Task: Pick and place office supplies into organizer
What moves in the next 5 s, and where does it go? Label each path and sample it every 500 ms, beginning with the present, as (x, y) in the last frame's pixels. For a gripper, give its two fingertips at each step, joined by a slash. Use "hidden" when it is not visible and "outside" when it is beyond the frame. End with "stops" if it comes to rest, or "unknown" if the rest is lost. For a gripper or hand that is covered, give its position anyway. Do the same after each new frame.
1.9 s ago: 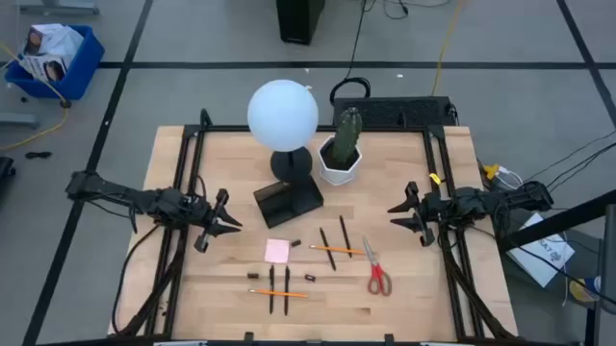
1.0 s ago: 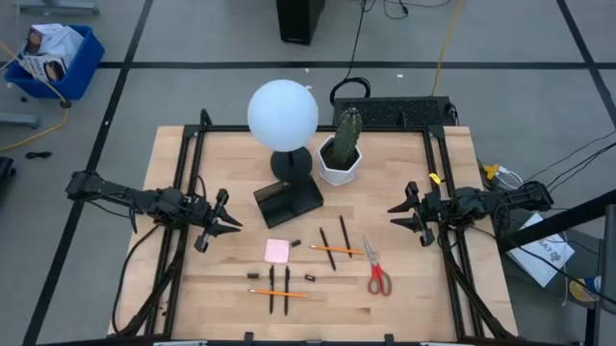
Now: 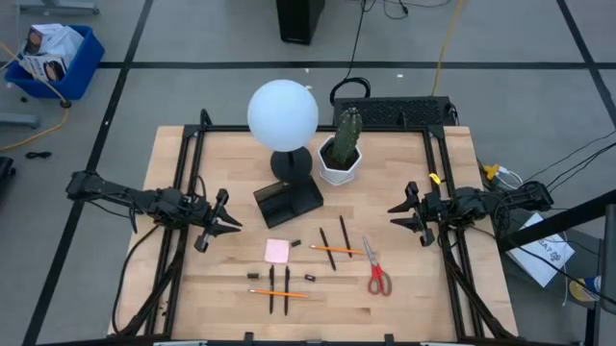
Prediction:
robot's right gripper: (390, 221)/(388, 213) (390, 221)/(388, 213) (394, 217)/(391, 209) (395, 207)/(392, 201) (373, 236)/(370, 229) (333, 259)/(332, 249) (315, 257)/(316, 245) (312, 252)/(312, 240) stops

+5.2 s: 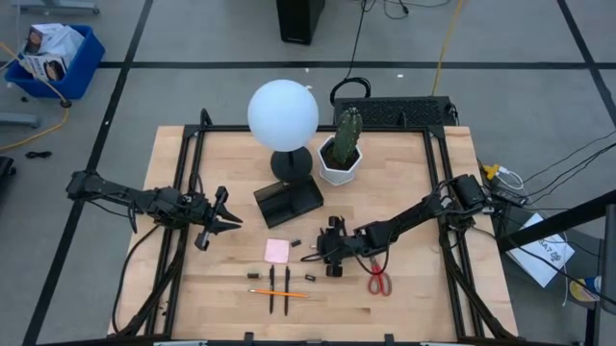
orange pencil: (337, 250) (337, 250) (337, 250) (334, 246) hidden hidden hidden hidden (297, 229) stops
robot's left gripper: (243, 223)/(242, 227) (243, 223)/(241, 227) (243, 222)/(241, 226) (242, 210)/(241, 214) (242, 198)/(241, 202) (245, 202)/(245, 206) (254, 214)/(253, 219) (274, 216)/(272, 230) (283, 221)/(281, 234) (285, 222)/(283, 231) (284, 226)/(284, 228)
robot's right gripper: (315, 252)/(316, 241) (315, 250)/(316, 244) (315, 248)/(315, 246) (310, 246)/(310, 244) (300, 244)/(300, 242) (285, 229)/(286, 228) (279, 215)/(279, 213) (279, 224)/(279, 223) stops

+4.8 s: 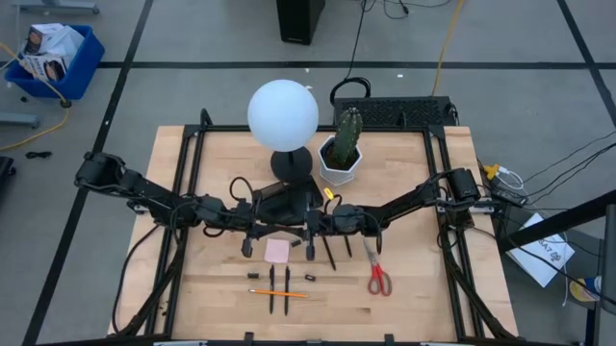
orange pencil: (297, 229) (295, 230) (292, 232) (286, 223) (278, 206) (266, 191) (259, 189) (261, 194) (263, 199) stops
robot's left gripper: (284, 225)/(284, 229) (284, 226)/(284, 228) (284, 227)/(284, 228) (275, 220)/(275, 222) (263, 197)/(264, 198) (242, 183)/(243, 184) (239, 183)/(240, 184) (248, 186)/(249, 188) (259, 190)/(261, 193) (263, 186)/(268, 197) (268, 195)/(270, 208)
robot's right gripper: (279, 226)/(279, 224) (279, 226)/(279, 223) (279, 232)/(280, 220) (294, 230)/(295, 215) (311, 226)/(311, 210) (312, 225)/(312, 209) (312, 226)/(312, 210) (312, 226)/(312, 211) (312, 227)/(313, 212) (313, 228)/(313, 213) (318, 234)/(319, 220)

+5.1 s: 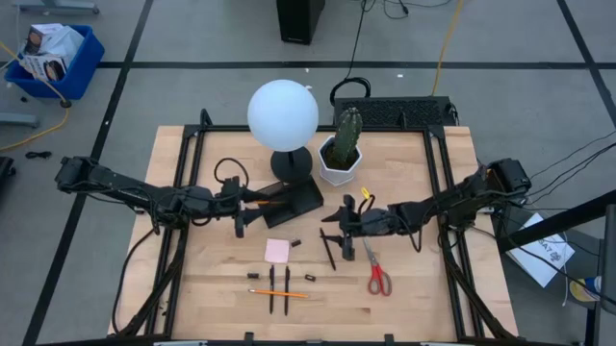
orange pencil: (278, 293) (278, 293) (278, 293) (278, 293) (278, 293) (278, 293) (277, 295) (276, 299) (271, 295) (274, 264) (275, 241)
robot's right gripper: (320, 236)/(321, 221) (321, 247)/(322, 232) (303, 276)/(300, 260) (295, 301)/(293, 285) (297, 306)/(294, 291) (297, 305)/(293, 291) (297, 301)/(295, 291) (296, 296)/(295, 295) (291, 292)/(291, 291) (300, 265)/(300, 263) (299, 245)/(300, 244)

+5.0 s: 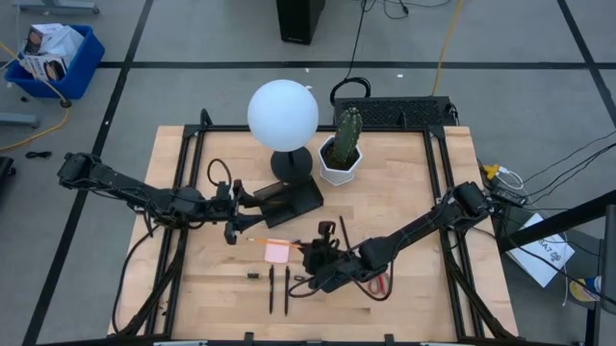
orange pencil: (275, 241) (284, 230) (284, 223) (281, 219) (280, 219) (280, 219) (280, 216) (277, 210) (274, 203) (267, 193) (262, 189)
robot's left gripper: (269, 203)/(268, 216) (269, 209)/(267, 223) (269, 208)/(268, 221) (269, 206)/(268, 219) (268, 210)/(268, 216) (268, 213)/(268, 215) (268, 211)/(268, 213) (266, 209)/(266, 210) (257, 197)/(257, 199) (248, 188)/(248, 189) (250, 185)/(251, 186)
robot's right gripper: (299, 245)/(300, 244) (304, 234)/(304, 233) (304, 228)/(304, 226) (302, 225)/(303, 224) (301, 225)/(302, 224) (302, 224)/(302, 222) (302, 227)/(307, 217) (310, 235)/(315, 223) (323, 234)/(327, 224) stops

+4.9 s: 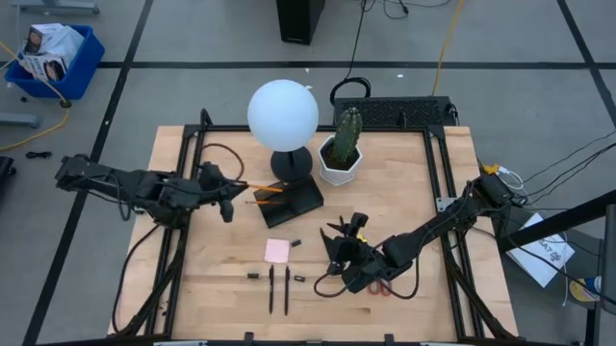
robot's left gripper: (248, 183)/(249, 185) (256, 187)/(257, 188) (259, 191)/(261, 193) (262, 191)/(263, 193) (268, 194)/(269, 195) (269, 198)/(274, 210) (272, 215)/(274, 230) stops
robot's right gripper: (323, 233)/(328, 224) (323, 233)/(328, 224) (324, 232)/(328, 222) (323, 233)/(327, 223) (316, 256)/(317, 245) (316, 260)/(316, 249) (310, 281)/(310, 270) (304, 286)/(304, 274) (301, 284)/(301, 271) stops

